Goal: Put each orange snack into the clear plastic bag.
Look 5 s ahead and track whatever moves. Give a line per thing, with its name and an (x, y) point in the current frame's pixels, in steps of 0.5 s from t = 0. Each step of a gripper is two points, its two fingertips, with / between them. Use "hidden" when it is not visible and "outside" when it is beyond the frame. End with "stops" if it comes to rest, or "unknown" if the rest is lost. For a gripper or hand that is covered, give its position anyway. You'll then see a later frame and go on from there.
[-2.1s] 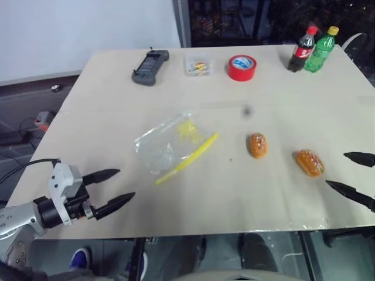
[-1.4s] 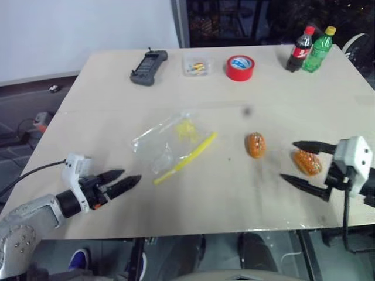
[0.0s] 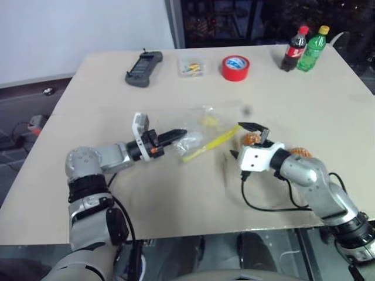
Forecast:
clear plastic bag with yellow zipper: (199, 130) (199, 122) (198, 112) (198, 97) (196, 98) (197, 100) (198, 101) (202, 102) (207, 105) (208, 107) (207, 108)
orange sesame bun snack: (252, 145) (248, 144) (246, 143) (246, 143) (244, 143) (244, 143) (244, 143) (243, 143) (242, 143) (241, 143) hidden
orange sesame bun snack: (303, 160) hidden hidden hidden hidden hidden (294, 156) stops
left gripper: (186, 131)/(187, 132) (184, 124)/(185, 126) (181, 117)/(184, 121) (185, 118)/(196, 132) (182, 109)/(194, 123) (190, 115)/(194, 120) (188, 112)/(190, 114) (187, 111)/(189, 113) (190, 114)/(192, 116) stops
right gripper: (238, 123)/(230, 150) (228, 114)/(224, 133) (226, 103)/(224, 112) (220, 92)/(219, 94) (216, 93)/(214, 95) (211, 94)/(210, 96) (230, 105)/(227, 107) (231, 110)/(227, 113) (212, 108)/(207, 112) (202, 107)/(200, 110) (202, 109)/(200, 111)

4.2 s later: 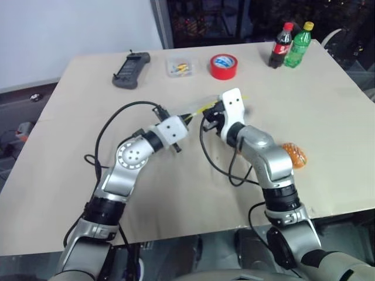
clear plastic bag with yellow zipper: (208, 106) (208, 108) (207, 109) (203, 111) (195, 112) (190, 106) (189, 100) (194, 104) (193, 116) (187, 120) (200, 117)
orange sesame bun snack: (241, 143) (241, 143) hidden hidden (241, 143) (243, 143) (245, 143) (238, 131) (224, 125) (214, 125) (221, 118)
left gripper: (191, 114)/(193, 117) (191, 114)/(193, 117) (192, 115)/(194, 117) (192, 118)/(193, 120) (188, 121)/(190, 124) (178, 117)/(180, 120) (176, 111)/(178, 113) (182, 116)/(183, 118) (191, 129)/(193, 131) (186, 129)/(188, 132) (198, 132)/(199, 134)
right gripper: (207, 107)/(203, 112) (199, 107)/(199, 109) (203, 110)/(201, 112) (207, 113)/(205, 116) (209, 109)/(206, 120) (222, 96)/(212, 120) (246, 127)/(233, 142) (243, 130)/(233, 138) (230, 124)/(222, 132) (220, 122)/(213, 132) (227, 118)/(220, 126)

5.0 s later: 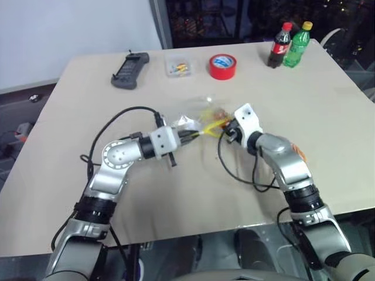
clear plastic bag with yellow zipper: (200, 117) (198, 119) (203, 116) (209, 111) (207, 112) (200, 117) (194, 118) (189, 116) (187, 115) (182, 116) (179, 119)
orange sesame bun snack: (221, 118) (218, 116) (222, 114) (227, 112) (224, 112) (209, 111) (195, 113) (187, 116) (184, 118) (182, 120) (181, 123)
orange sesame bun snack: (292, 155) (292, 155) (295, 156) (298, 157) (247, 134) (219, 119) (203, 113) (199, 115) (199, 116) (196, 117) (195, 119)
left gripper: (198, 132)/(199, 134) (194, 136)/(195, 138) (193, 129)/(195, 131) (196, 122)/(197, 124) (195, 124)/(196, 127) (194, 136)/(195, 138) (188, 137)/(190, 139) (177, 128)/(179, 129) (172, 123)/(174, 126) (168, 127)/(170, 129) (166, 133)/(168, 135)
right gripper: (227, 118)/(220, 126) (223, 115)/(213, 124) (262, 133)/(250, 143) (303, 152)/(289, 163) (253, 131)/(243, 139) (225, 118)/(218, 126) (209, 111)/(202, 121) (214, 110)/(205, 124) (219, 112)/(211, 127) (214, 109)/(209, 122) (212, 110)/(209, 122)

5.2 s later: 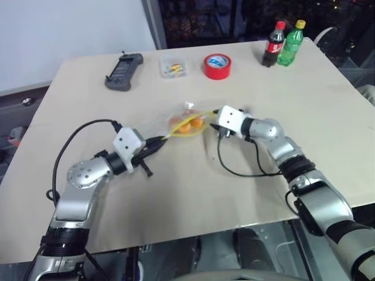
clear plastic bag with yellow zipper: (179, 121) (175, 125) (197, 109) (222, 96) (222, 114) (223, 124) (223, 124) (223, 124) (223, 123) (224, 122) (221, 116)
orange sesame bun snack: (180, 125) (179, 129) (198, 114) (226, 98) hidden hidden hidden hidden hidden (229, 128) (221, 120)
orange sesame bun snack: (195, 120) (193, 122) (214, 109) (243, 93) hidden hidden hidden hidden hidden hidden (235, 125)
left gripper: (165, 136)/(167, 139) (163, 142)/(165, 144) (177, 112)/(179, 115) (198, 87)/(199, 90) (204, 110)/(205, 113) (208, 124)/(209, 127) (207, 124)/(208, 127) (206, 124)/(207, 127) (206, 123)/(208, 126) (207, 121)/(209, 124) (200, 108)/(202, 111)
right gripper: (213, 111)/(209, 124) (207, 118)/(207, 128) (230, 93)/(229, 96) (247, 69)/(246, 74) (225, 100)/(224, 108) (211, 118)/(210, 129) (209, 119)/(208, 129) (207, 120)/(206, 130) (213, 121)/(213, 128) (224, 121)/(223, 125) (262, 113)/(261, 116)

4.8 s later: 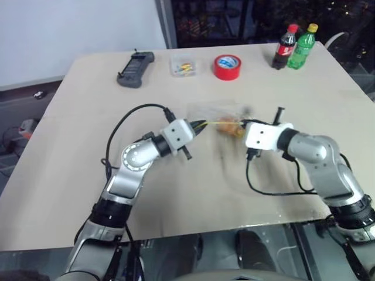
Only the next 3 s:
clear plastic bag with yellow zipper: (223, 121) (218, 108) (223, 105) (218, 107) (221, 98) (224, 89) (226, 116)
orange sesame bun snack: (226, 126) (214, 112) (216, 110) (215, 112) (223, 106) (230, 101) (229, 118)
orange sesame bun snack: (238, 130) (231, 117) (230, 115) (230, 116) (238, 107) (246, 99) (247, 117)
left gripper: (206, 121)/(207, 124) (192, 90)/(193, 92) (196, 83)/(197, 85) (197, 92)/(199, 94) (200, 80)/(201, 83) (202, 69)/(203, 71) (203, 113)/(207, 125)
right gripper: (241, 121)/(240, 124) (293, 100)/(291, 104) (261, 90)/(250, 107) (247, 92)/(236, 107) (252, 77)/(246, 87) (258, 62)/(255, 66) (264, 111)/(258, 122)

